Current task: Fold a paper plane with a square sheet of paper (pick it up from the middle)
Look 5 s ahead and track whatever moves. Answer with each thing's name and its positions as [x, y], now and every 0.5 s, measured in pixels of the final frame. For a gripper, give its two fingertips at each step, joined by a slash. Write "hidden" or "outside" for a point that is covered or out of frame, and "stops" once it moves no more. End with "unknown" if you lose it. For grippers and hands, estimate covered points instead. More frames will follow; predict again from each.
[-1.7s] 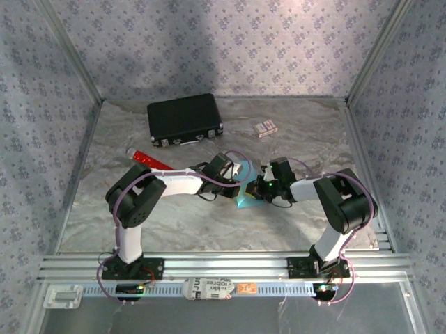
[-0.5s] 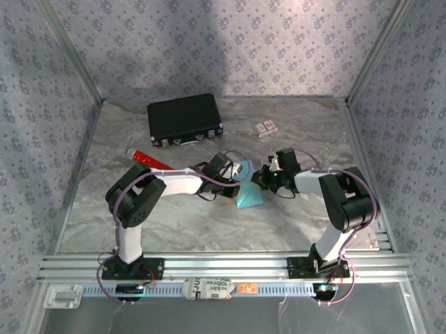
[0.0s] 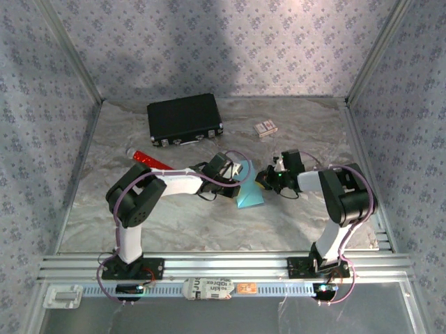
robot's left gripper: [237, 191]/[237, 191] [237, 191]/[237, 191] [237, 191]/[237, 191] [229, 187]/[237, 188] [245, 188]/[245, 188] [248, 196]/[249, 196] [247, 200]/[248, 200] [245, 203]/[246, 202] [239, 206]/[240, 206] [237, 204]/[237, 204] [245, 199]/[246, 199]
robot's right gripper: [255, 180]/[255, 181] [252, 178]/[252, 178] [248, 189]/[248, 189] stops

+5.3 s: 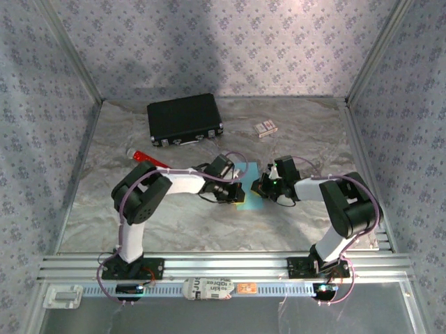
robot's left gripper: [243, 202]/[244, 202] [243, 202]/[243, 202] [243, 203]/[243, 203] [242, 203]/[242, 203] [245, 197]/[246, 197] [247, 200]/[247, 200] [246, 200]/[248, 200] [242, 206]/[244, 206] [235, 211]/[236, 211] [235, 195]/[236, 194] [240, 188]/[241, 188]
robot's right gripper: [251, 189]/[251, 189] [247, 192]/[247, 192] [259, 182]/[260, 182] [252, 185]/[252, 185] [253, 188]/[253, 188] [253, 188]/[253, 188] [253, 188]/[253, 188] [253, 188]/[253, 188] [253, 188]/[253, 188] [252, 186]/[253, 186] [255, 188]/[257, 189]

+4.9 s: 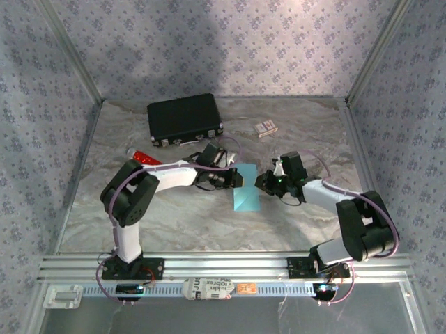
light blue paper sheet: [245, 187] [245, 187] [245, 187] [245, 187] [245, 186] [245, 186] [245, 186] [245, 186] [250, 185] [259, 182] [269, 183]
robot's left gripper: [242, 186]/[243, 185] [236, 194]/[237, 194] [236, 195]/[236, 194] [236, 195]/[236, 194] [236, 195]/[236, 194] [236, 195]/[236, 194] [236, 195]/[237, 194] [236, 195]/[237, 194] [232, 189]/[237, 189] [212, 176]/[225, 175] [189, 173]/[206, 171]
robot's right gripper: [255, 184]/[256, 185] [254, 196]/[258, 199] [252, 199]/[259, 203] [252, 200]/[259, 205] [247, 192]/[254, 197] [249, 185]/[255, 190] [250, 185]/[255, 189] [253, 186]/[254, 187] [254, 186]/[255, 186] [263, 178]/[264, 178] [273, 180]/[273, 180]

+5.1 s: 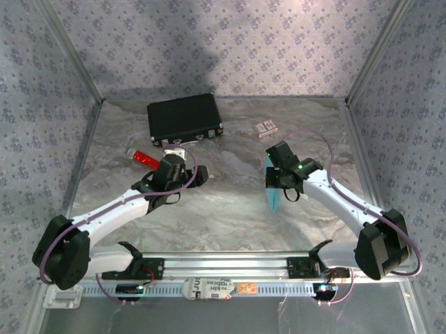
light blue paper sheet: [271, 183] [277, 185] [264, 187] [252, 189] [252, 188] [249, 187] stops
robot's left gripper: [186, 173]/[204, 170] [174, 174]/[194, 170] [168, 178]/[187, 171] [182, 180]/[198, 175] [221, 184]/[230, 182] [223, 184]/[229, 182] [224, 190]/[231, 187] [230, 191]/[235, 188] [231, 191]/[236, 188] stops
robot's right gripper: [275, 179]/[275, 179] [275, 178]/[276, 178] [242, 185]/[245, 183] [254, 179]/[260, 180] [262, 186]/[264, 187] [258, 191]/[260, 192] [253, 189]/[254, 191] stops

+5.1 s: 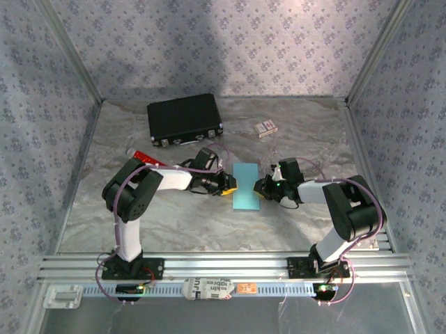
robot's left gripper: [233, 190]/[237, 188] [235, 190]/[237, 189] [233, 187]/[233, 186] [228, 187]/[228, 187] [228, 187]/[228, 187] [228, 187]/[228, 187] [228, 186]/[229, 186] [228, 186]/[229, 186] [228, 186]/[229, 186] [228, 186]/[229, 186] [217, 181]/[224, 175]
robot's right gripper: [253, 189]/[255, 191] [253, 189]/[255, 191] [254, 184]/[260, 188] [239, 190]/[250, 186] [227, 212]/[235, 200] [228, 210]/[236, 199] [230, 205]/[235, 198] [231, 204]/[235, 199] [232, 203]/[235, 199] [232, 202]/[234, 200] [235, 200]/[235, 199]

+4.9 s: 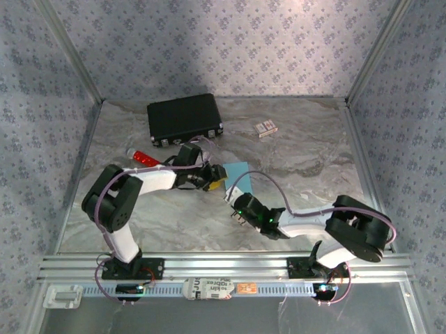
light blue paper sheet: [238, 184] [237, 185] [233, 194] stops
robot's left gripper: [220, 184]/[227, 178] [216, 175]/[221, 171] [225, 170]/[227, 168] [232, 181]/[233, 180] [231, 184]/[232, 183] [231, 184]/[232, 183] [231, 184]/[232, 183] [231, 184]/[232, 183] [231, 184]/[232, 183] [231, 183]/[232, 183] [230, 181]/[234, 179]
robot's right gripper: [235, 201]/[236, 201] [229, 199]/[230, 199] [225, 207]/[225, 207] [226, 209]/[226, 209] [231, 206]/[232, 206] [236, 203]/[236, 203] [238, 202]/[238, 202] stops

